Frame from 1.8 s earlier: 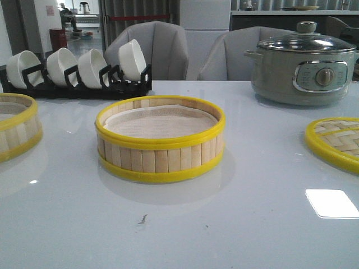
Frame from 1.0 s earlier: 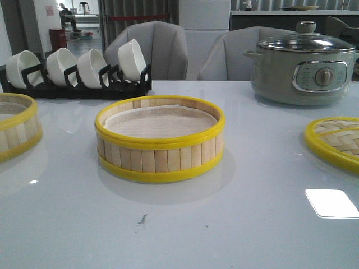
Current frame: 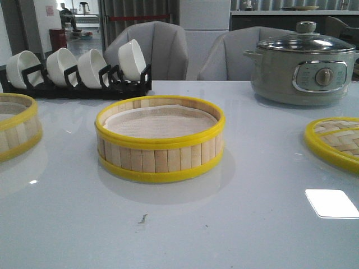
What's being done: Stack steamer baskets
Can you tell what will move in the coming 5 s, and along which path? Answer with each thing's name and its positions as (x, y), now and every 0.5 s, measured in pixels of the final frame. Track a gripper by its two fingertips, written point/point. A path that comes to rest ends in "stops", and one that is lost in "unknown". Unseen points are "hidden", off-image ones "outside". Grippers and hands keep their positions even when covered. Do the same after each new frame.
yellow-rimmed bamboo steamer basket: (16, 127) (16, 127) (16, 127) (16, 127) (17, 123) (41, 103) (114, 71) (137, 85) (156, 97) (158, 102) (158, 104)
robot's left gripper: outside outside/(25, 65) (10, 109)/(39, 115) (25, 151)/(51, 156) (36, 136)/(43, 137) (64, 102)/(72, 103) (177, 68)/(185, 70) (214, 95)/(223, 97) (218, 103)/(226, 106) (221, 115)/(229, 117) (221, 112)/(236, 117)

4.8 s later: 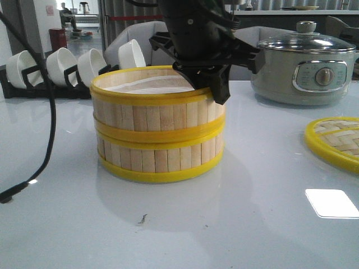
robot's left gripper: (222, 116)/(230, 119) (221, 100)/(241, 107) outside outside outside outside stops

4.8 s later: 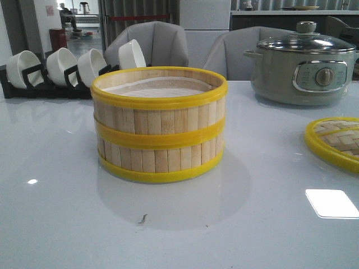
woven yellow-rimmed steamer lid: (339, 143) (339, 143) (339, 143) (339, 143) (339, 143) (339, 143) (333, 123) (320, 71) (249, 52) (159, 56) (152, 65)
robot's right gripper: outside outside outside outside outside outside outside outside outside (169, 23)/(181, 24) (166, 34)/(179, 34)

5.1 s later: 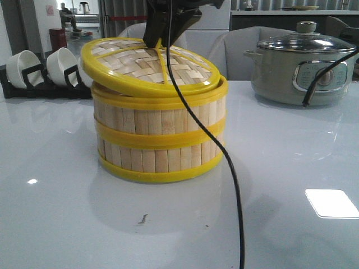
woven yellow-rimmed steamer lid: (150, 67) (152, 65) (155, 62) (159, 58) (160, 63) (159, 68) (159, 70) (160, 76) stops
robot's right gripper: (167, 34)/(179, 34) (169, 30)/(182, 30) (170, 29)/(183, 29) (174, 19)/(187, 19) (174, 27)/(187, 27) (172, 32)/(185, 32) (171, 34)/(184, 33) (171, 41)/(183, 40) (166, 39)/(185, 38) (183, 17)/(201, 17) outside

